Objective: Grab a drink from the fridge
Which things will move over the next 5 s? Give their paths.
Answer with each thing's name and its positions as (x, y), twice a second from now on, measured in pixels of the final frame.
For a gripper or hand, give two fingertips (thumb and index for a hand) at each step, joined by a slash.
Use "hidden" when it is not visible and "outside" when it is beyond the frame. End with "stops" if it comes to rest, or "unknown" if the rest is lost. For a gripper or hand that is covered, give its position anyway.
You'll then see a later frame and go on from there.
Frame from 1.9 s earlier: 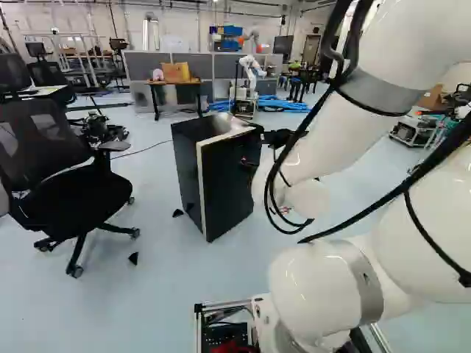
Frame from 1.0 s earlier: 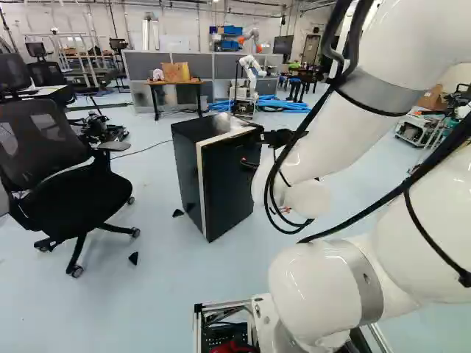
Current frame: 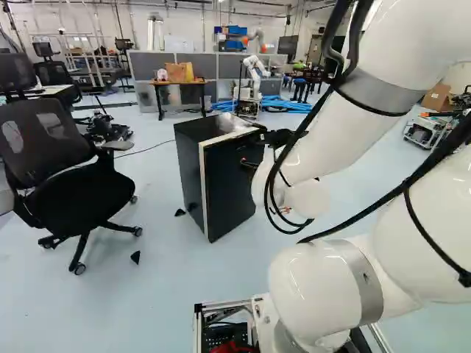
black mini fridge door: (232, 182) (230, 184) (235, 185) (241, 185) (247, 186) (256, 187) (264, 188) (274, 190) (279, 191) (281, 193) (283, 194)

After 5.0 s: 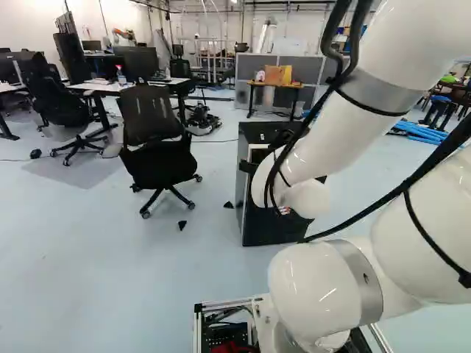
robot's right gripper: (243, 161)/(275, 159) (243, 161)/(275, 159) (242, 158)/(274, 160) (239, 155)/(271, 159) (237, 151)/(269, 156) (236, 152)/(267, 159) (237, 154)/(267, 162) (240, 156)/(270, 164) (243, 160)/(271, 169) (244, 159)/(272, 169) (243, 155)/(268, 166)

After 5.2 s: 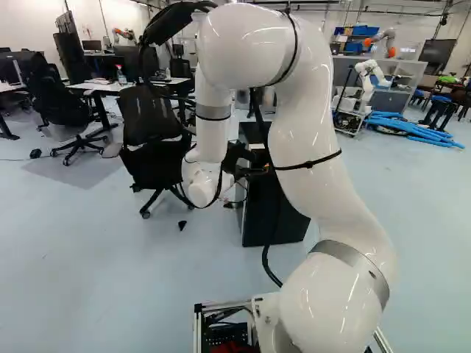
robot's right gripper: (242, 154)/(267, 166) (244, 153)/(268, 166) (246, 153)/(269, 166) (246, 153)/(269, 167) (247, 152)/(268, 166) (248, 152)/(269, 167) (249, 152)/(271, 167) (252, 152)/(273, 167) (253, 152)/(274, 167) (256, 154)/(276, 170) (259, 156)/(279, 173)

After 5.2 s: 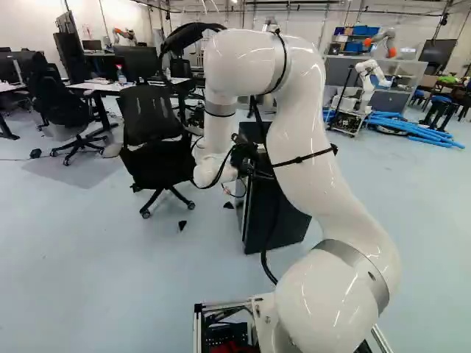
black mini fridge door: (284, 199) (285, 201) (287, 204) (289, 208) (291, 211) (295, 216) (300, 220) (306, 224) (312, 228) (322, 231) (336, 232)
robot's right gripper: (261, 157)/(280, 174) (265, 159)/(282, 179) (268, 162)/(285, 183) (272, 165)/(288, 187) (278, 168)/(291, 192) (284, 172)/(296, 198) (291, 178)/(300, 206) (300, 185)/(303, 215) (310, 185)/(309, 214) (326, 186)/(318, 213) (343, 187)/(330, 213)

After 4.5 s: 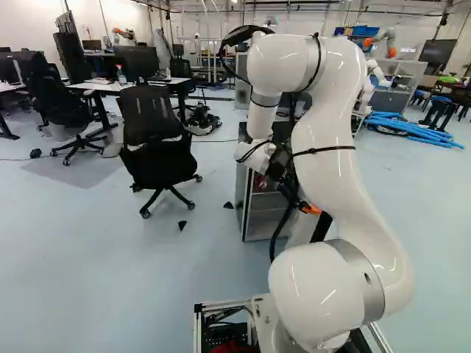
black mini fridge door: (322, 231) (336, 232) (349, 231) (363, 230) (370, 226) stops
robot's right gripper: (326, 186)/(318, 213) (343, 187)/(330, 213) (360, 189)/(342, 213) (379, 186)/(360, 209) (397, 181)/(381, 206) (403, 176)/(393, 203) (394, 168)/(398, 196) (378, 160)/(393, 187) (359, 154)/(383, 178) (340, 151)/(369, 170) (323, 148)/(354, 163)

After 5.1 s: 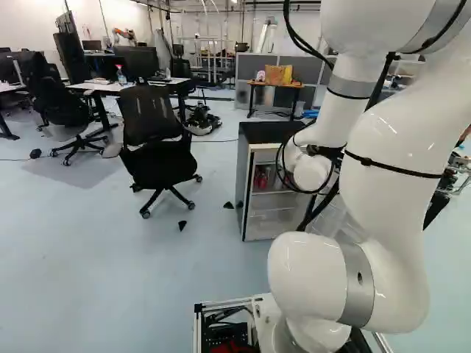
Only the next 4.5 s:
human hand on the left: outside outside outside outside (302, 107)/(299, 110) (295, 107)/(291, 110) (284, 110)/(281, 113) (285, 113)/(282, 116) outside outside
human hand on the right: outside outside outside outside (308, 109)/(304, 113) (301, 110)/(297, 114) (292, 112)/(289, 117) (293, 115)/(290, 118) outside outside
robot's right gripper: (319, 148)/(351, 161) (301, 148)/(331, 157) (283, 155)/(311, 160) (267, 166)/(294, 166) (259, 177)/(284, 174) (259, 181)/(283, 178) (257, 184)/(279, 180) (257, 188)/(277, 183) stops

